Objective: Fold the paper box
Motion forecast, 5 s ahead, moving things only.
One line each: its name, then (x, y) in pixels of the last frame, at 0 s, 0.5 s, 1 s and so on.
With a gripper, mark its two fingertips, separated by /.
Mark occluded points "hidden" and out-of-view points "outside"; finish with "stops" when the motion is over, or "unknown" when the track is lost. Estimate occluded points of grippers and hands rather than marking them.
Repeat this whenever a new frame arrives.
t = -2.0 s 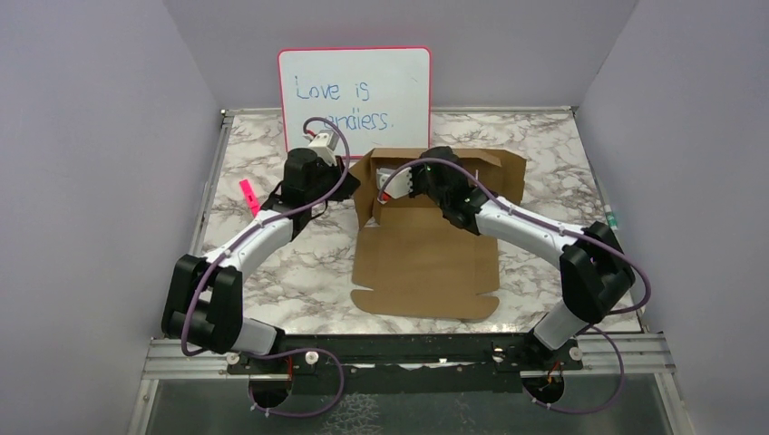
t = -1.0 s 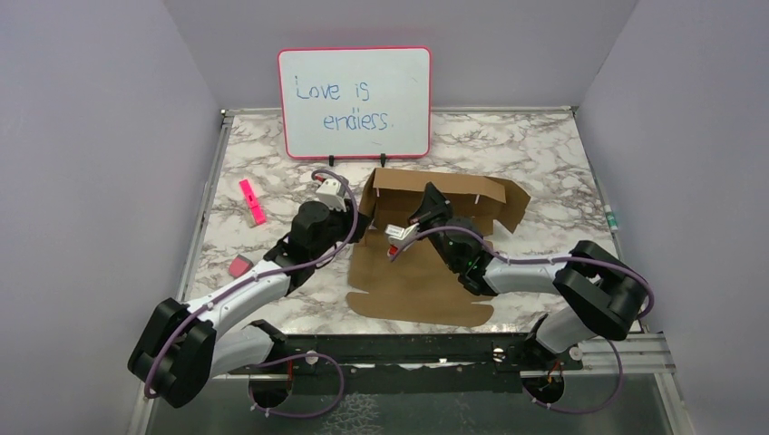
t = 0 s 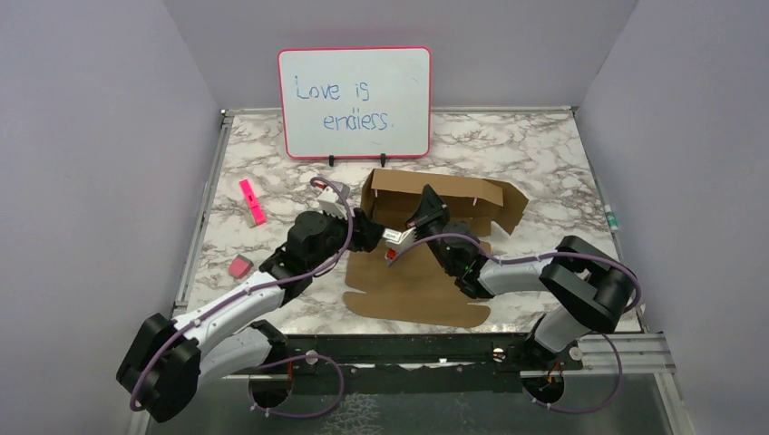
brown cardboard box: (427, 244) (427, 244) (427, 244) (427, 244) (423, 243) (422, 243) (418, 243) (412, 245) (406, 248) stops
robot's left gripper: (366, 220)/(385, 225) (335, 185)/(361, 190) (328, 204)/(351, 204) (341, 207)/(362, 212) (345, 205)/(365, 213) (351, 200)/(370, 209) (357, 198)/(373, 205) (360, 195)/(370, 197) (359, 191)/(363, 191) (354, 193)/(359, 192) (350, 194)/(357, 192)
robot's right gripper: (423, 187)/(423, 186) (423, 186)/(423, 185) (423, 185)/(422, 184) (421, 185)/(421, 185) (417, 187)/(417, 186) (415, 187)/(415, 187) (413, 189)/(412, 189) (409, 193)/(409, 192) (405, 195)/(405, 194) stops

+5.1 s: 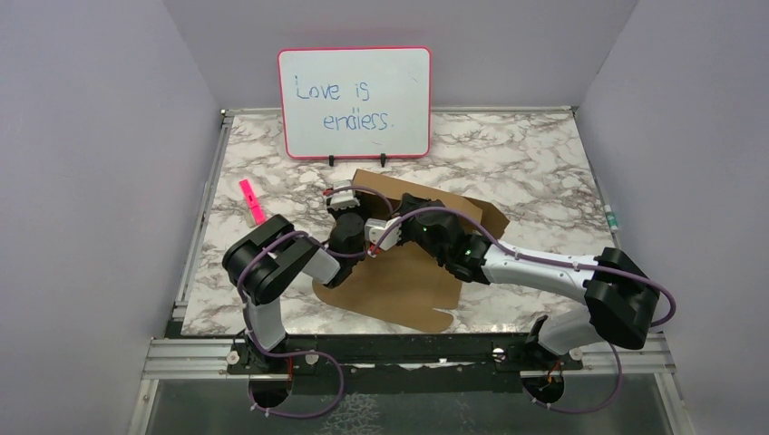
brown cardboard box: (402, 248) (402, 248) (402, 246) (401, 246) (401, 246) (401, 246) (401, 246) (386, 245) (380, 245) stops
robot's left gripper: (347, 194)/(359, 192) (341, 198)/(365, 195) (342, 202)/(370, 202) (333, 214)/(366, 216) (321, 174)/(357, 174) (330, 166)/(360, 167) (346, 171)/(363, 171) (334, 183)/(350, 183) (306, 182)/(328, 180) (301, 180)/(329, 181) (349, 212)/(374, 221)
robot's right gripper: (402, 198)/(402, 197) (402, 200)/(402, 197) (403, 205)/(405, 194) (416, 209)/(428, 191) (427, 212)/(457, 201) (451, 184)/(478, 185) (446, 194)/(464, 196) (425, 193)/(439, 194) (426, 194)/(444, 193) (460, 200)/(485, 198) (468, 211)/(489, 208)

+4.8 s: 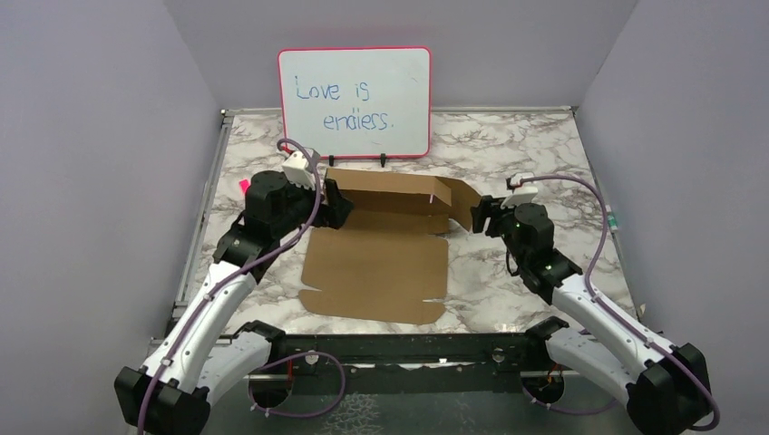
brown cardboard box: (380, 244) (380, 244) (379, 244) (376, 242) (371, 240) (366, 236) (361, 231) (357, 228) (354, 228) stops
robot's left gripper: (326, 196)/(353, 203) (373, 238)/(397, 248) (399, 235)/(423, 250) (419, 227)/(443, 243) (416, 227)/(437, 239) (404, 225)/(419, 231) (395, 224)/(411, 228) (399, 229)/(409, 231) (393, 229)/(401, 230) stops
robot's right gripper: (472, 207)/(496, 205) (464, 209)/(479, 205) (464, 212)/(467, 211) (461, 215)/(462, 214) (459, 216)/(460, 216) (457, 217)/(459, 216) (453, 220)/(455, 219) (444, 227)/(448, 223) (449, 219)/(460, 209) (457, 212)/(470, 208) (431, 232)/(440, 228)

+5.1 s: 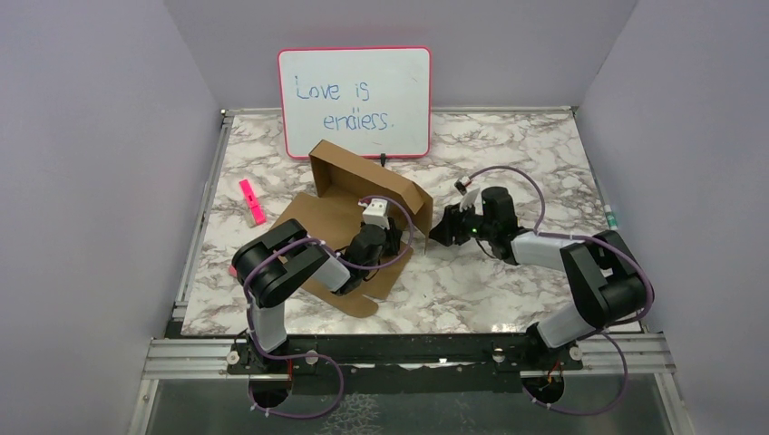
brown cardboard box: (348, 227) (348, 227) (348, 227) (347, 227) (347, 227) (346, 227) (342, 226) (341, 230) (340, 245) (340, 251) (340, 251)
robot's left gripper: (394, 229)/(400, 230) (395, 230)/(401, 230) (396, 230)/(401, 231) (397, 230)/(402, 231) (393, 227)/(404, 229) (379, 226)/(386, 227) (372, 242)/(378, 243) (379, 249)/(385, 250) (381, 263)/(387, 264) (379, 246)/(388, 248) (359, 166)/(372, 170)
robot's right gripper: (428, 234)/(437, 230) (421, 230)/(429, 226) (416, 230)/(422, 227) (409, 236)/(415, 231) (410, 238)/(417, 233) (410, 238)/(417, 232) (405, 232)/(411, 225) (397, 229)/(404, 221) (394, 232)/(401, 224) stops

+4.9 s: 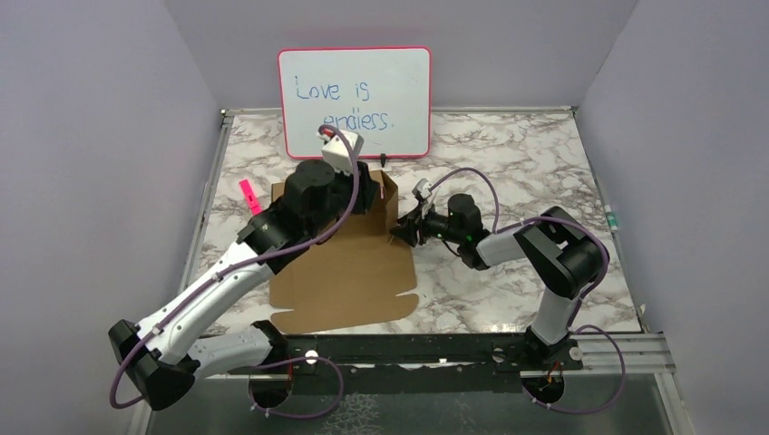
brown cardboard box: (340, 251) (340, 251) (341, 252) (344, 254) (348, 255) (352, 255) (353, 255) (354, 255) (357, 254) (364, 252) (371, 250)
robot's left gripper: (365, 179)/(377, 183) (347, 164)/(360, 167) (355, 168)/(368, 171) (357, 168)/(369, 171) (357, 168)/(369, 171) (359, 168)/(370, 172) (359, 168)/(372, 172) (359, 169)/(371, 173) (358, 169)/(370, 173) (358, 172)/(370, 175) (338, 165)/(356, 167)
robot's right gripper: (389, 231)/(396, 222) (388, 229)/(393, 220) (387, 229)/(391, 219) (383, 222)/(388, 212) (379, 217)/(384, 207) (373, 210)/(376, 202) (370, 204)/(372, 199) (383, 208)/(386, 203) (381, 204)/(388, 193) (378, 201)/(385, 189) (387, 196)/(394, 183)

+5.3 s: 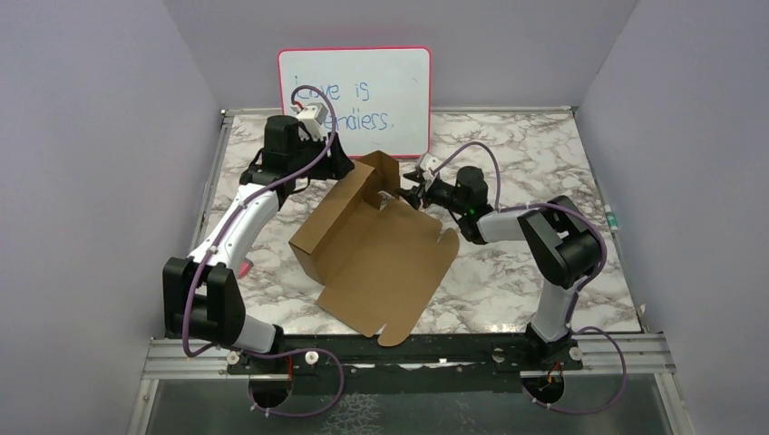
brown cardboard box: (375, 249) (375, 249) (373, 253) (365, 266) (361, 272) (358, 278) stops
robot's left gripper: (336, 163)/(354, 165) (344, 169)/(361, 170) (347, 170)/(361, 170) (350, 171)/(360, 171) (349, 174)/(361, 174) (349, 174)/(363, 173) (352, 174)/(363, 173) (365, 180)/(369, 179) (365, 180)/(369, 180) (365, 180)/(369, 180) (350, 177)/(362, 177)
robot's right gripper: (393, 190)/(401, 177) (391, 180)/(397, 169) (396, 181)/(397, 181) (392, 192)/(393, 191) (387, 204)/(387, 204) (381, 213)/(381, 213) (381, 216)/(382, 215) (381, 222)/(386, 217) (403, 203)/(411, 194) (379, 223)/(384, 212) (368, 225)/(372, 213)

